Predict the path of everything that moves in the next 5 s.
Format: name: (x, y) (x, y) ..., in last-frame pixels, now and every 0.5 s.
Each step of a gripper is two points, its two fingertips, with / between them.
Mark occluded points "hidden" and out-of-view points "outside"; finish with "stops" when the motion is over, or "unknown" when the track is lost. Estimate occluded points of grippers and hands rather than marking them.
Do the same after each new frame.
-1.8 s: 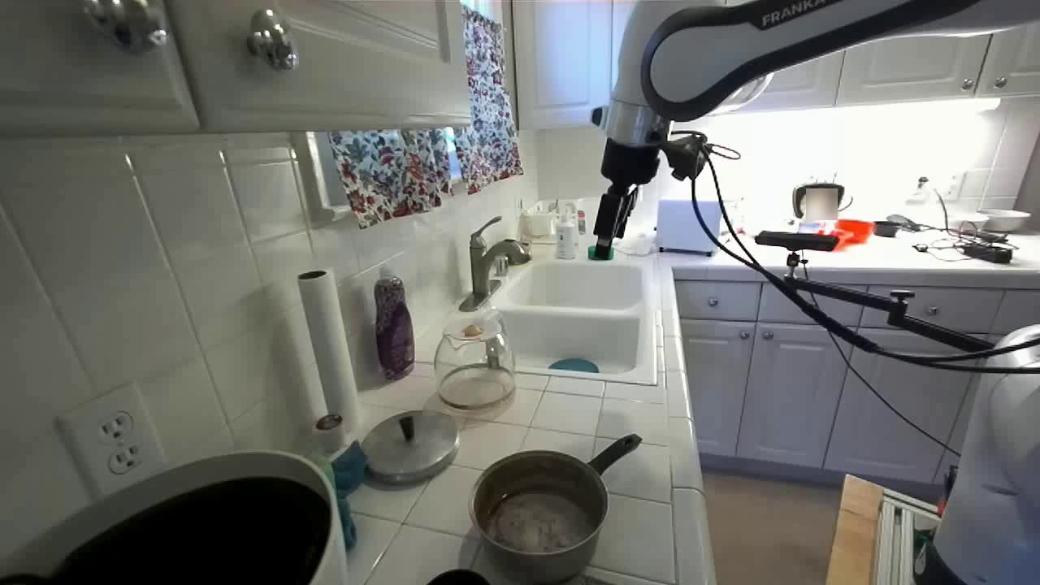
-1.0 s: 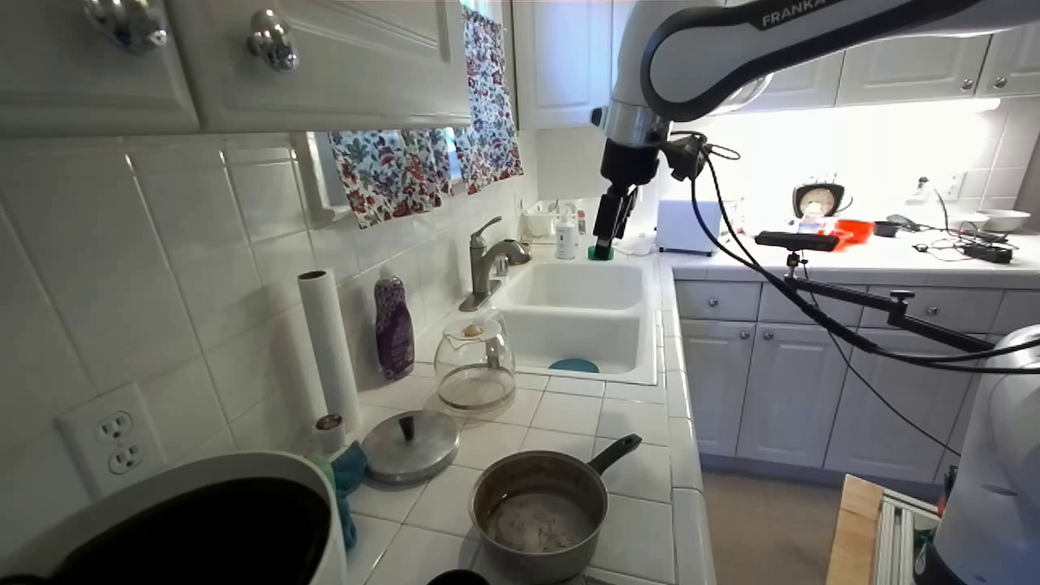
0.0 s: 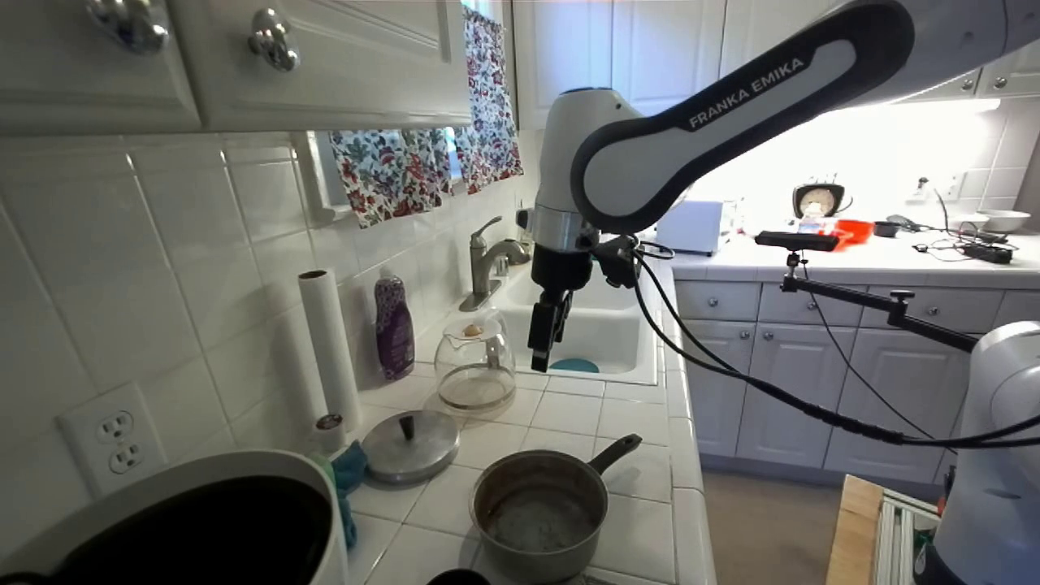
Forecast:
gripper: (554, 340)/(540, 367) (552, 348)/(537, 377) (553, 378)/(542, 412) (550, 413)/(541, 453) (548, 437)/(538, 483) (567, 435)/(552, 481) (592, 428)/(576, 471) (592, 414)/(577, 451) (579, 422)/(567, 459) (553, 445)/(546, 477) (541, 455)/(535, 481)

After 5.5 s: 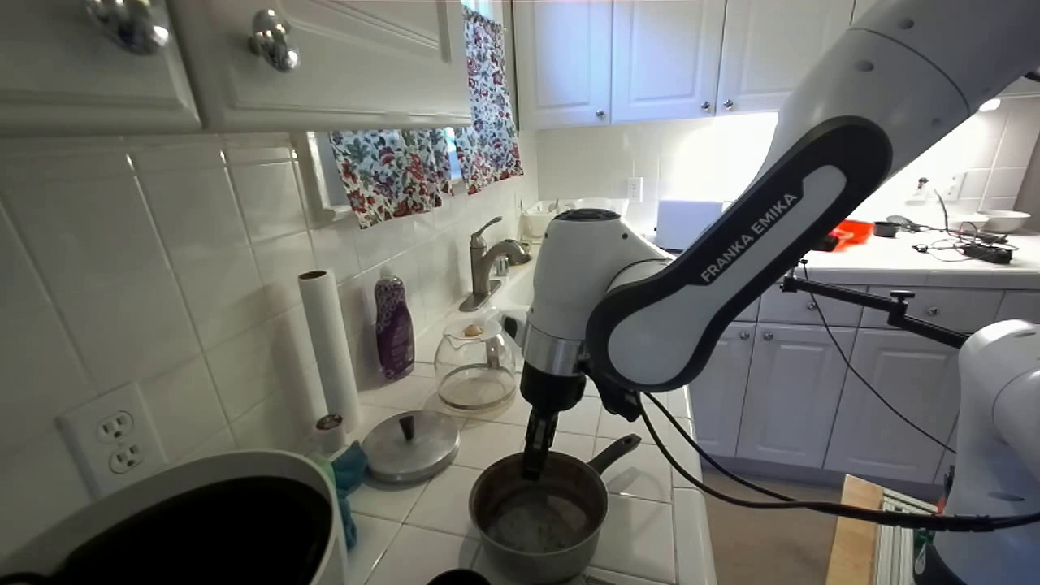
gripper: (534, 461)/(531, 477) (529, 465)/(528, 471) (529, 465)/(528, 470) (536, 460)/(534, 465) (559, 448)/(558, 452) (573, 424)/(571, 428) (569, 443)/(566, 452) (571, 439)/(562, 471) (593, 439)/(580, 475) (621, 455)/(606, 492) (621, 446)/(604, 480)

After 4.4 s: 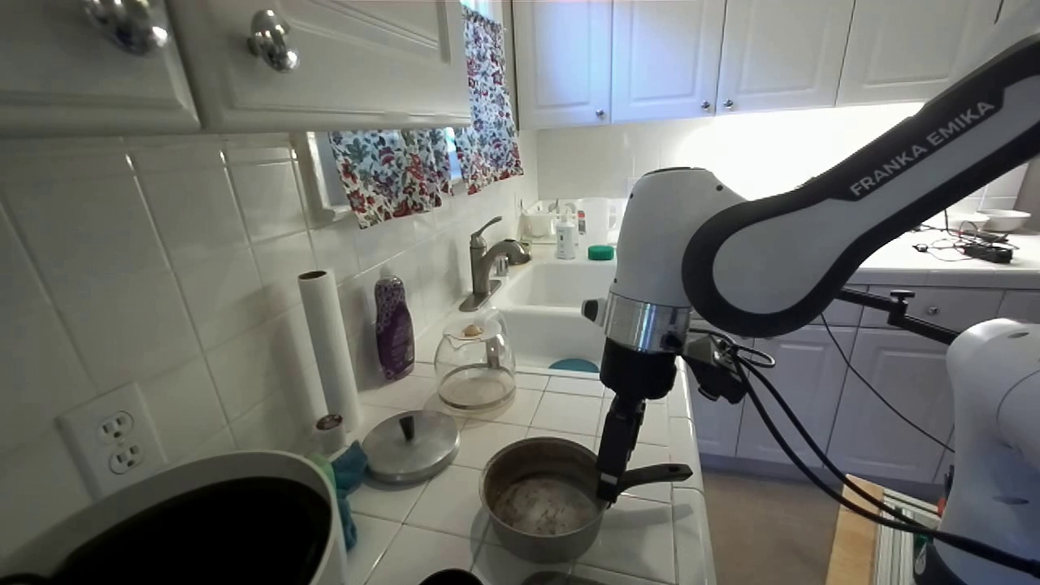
gripper: (620, 457)/(606, 495) (620, 445)/(604, 480) (656, 458)/(644, 495) (664, 436)/(657, 476) (654, 430)/(659, 470) (641, 438)/(655, 477) (634, 445)/(649, 486) (634, 454)/(652, 495) (628, 464)/(642, 497) (624, 481)/(628, 492) (622, 481)/(626, 492)

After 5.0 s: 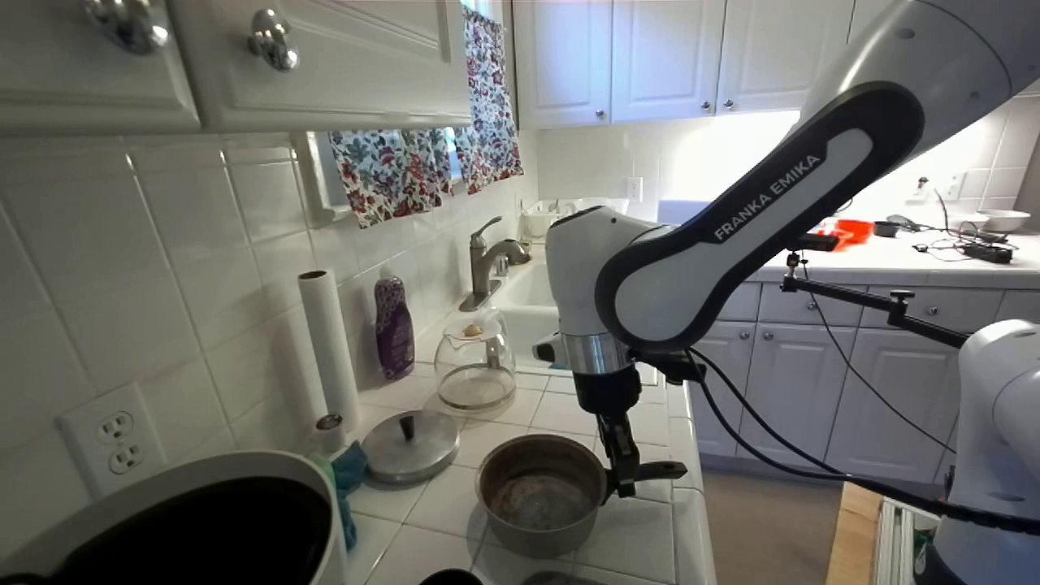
metal saucepan with black handle: (551, 494) (561, 480) (571, 466) (585, 456) (601, 451) (616, 441) (626, 430) (632, 420) (648, 377) (672, 321) (683, 294)
gripper: (622, 481)/(626, 492) (621, 479)/(623, 490) (636, 477)/(636, 488) (638, 464)/(636, 474) (659, 462)/(658, 469) (698, 448)/(696, 454) (700, 442)/(699, 448) (704, 430)/(701, 436) (712, 392)/(706, 397) (732, 337)/(725, 339) (740, 307)/(732, 307)

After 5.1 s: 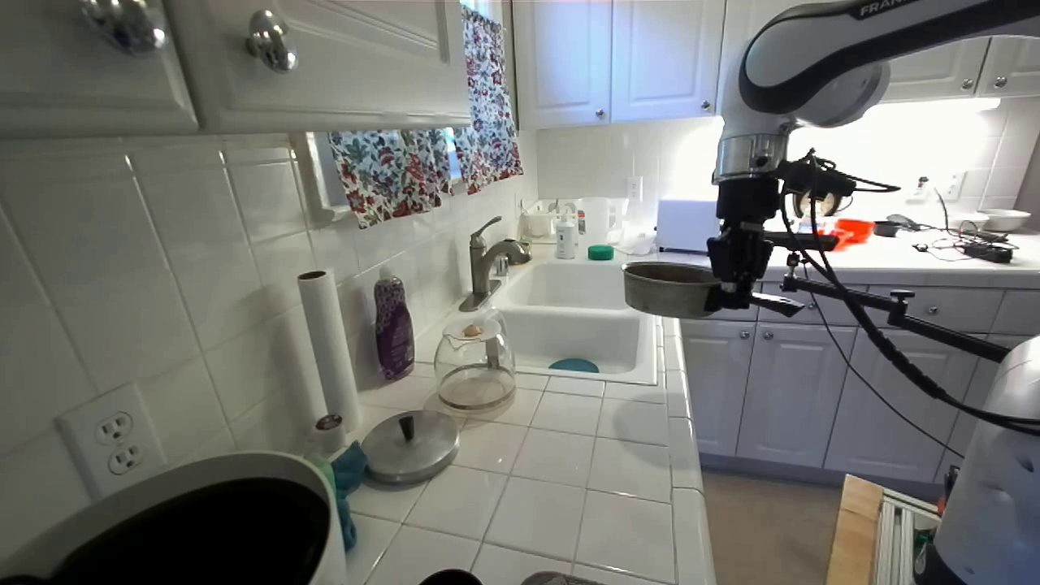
metal saucepan with black handle: (684, 291) (684, 292) (701, 268) (717, 242) (690, 217) (653, 214) (626, 227) (622, 239) (620, 250) (627, 249) (641, 241)
gripper: (740, 307)/(732, 308) (741, 309)/(733, 309) (765, 294)/(758, 296) (773, 249)/(766, 252) (746, 218)/(740, 221) (694, 217)/(689, 219) (668, 236)/(664, 238) (666, 240)/(662, 242) (661, 256)/(656, 258) (673, 247)/(668, 250) (683, 227)/(677, 232)

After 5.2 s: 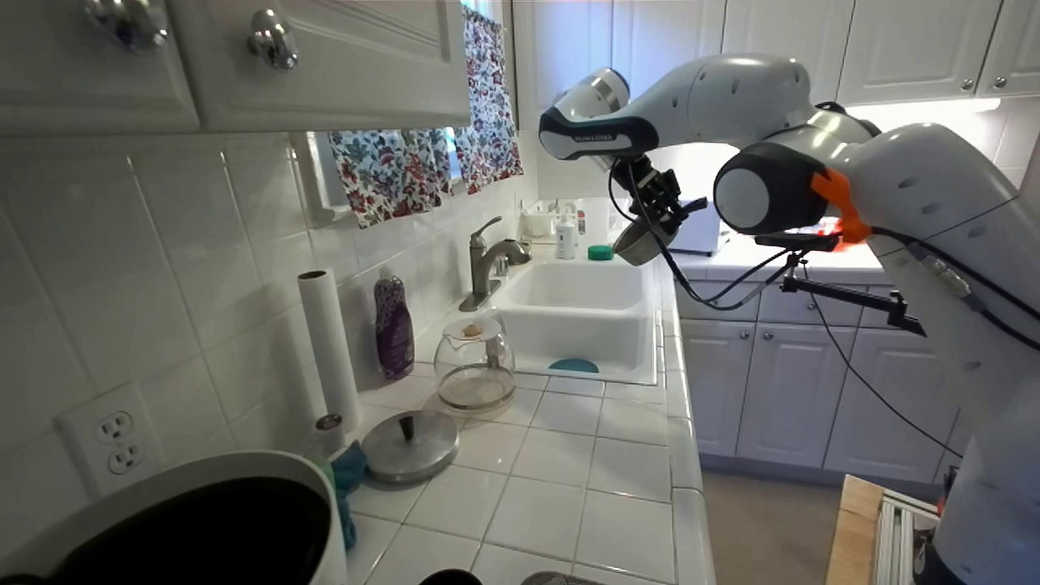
metal saucepan with black handle: (647, 237) (665, 223) (675, 214) (672, 210) (669, 208) (666, 206) (665, 204) (669, 198) (660, 200) (626, 206) (583, 201)
gripper: (686, 217)/(680, 224) (700, 197)/(696, 205) (706, 187)/(702, 195) (702, 184)/(699, 193) (698, 181)/(695, 190) (696, 179)/(694, 188) (694, 176)/(691, 185) (702, 167)/(699, 176) (691, 171)/(689, 180) (662, 189)/(659, 198) (621, 197)/(616, 203)

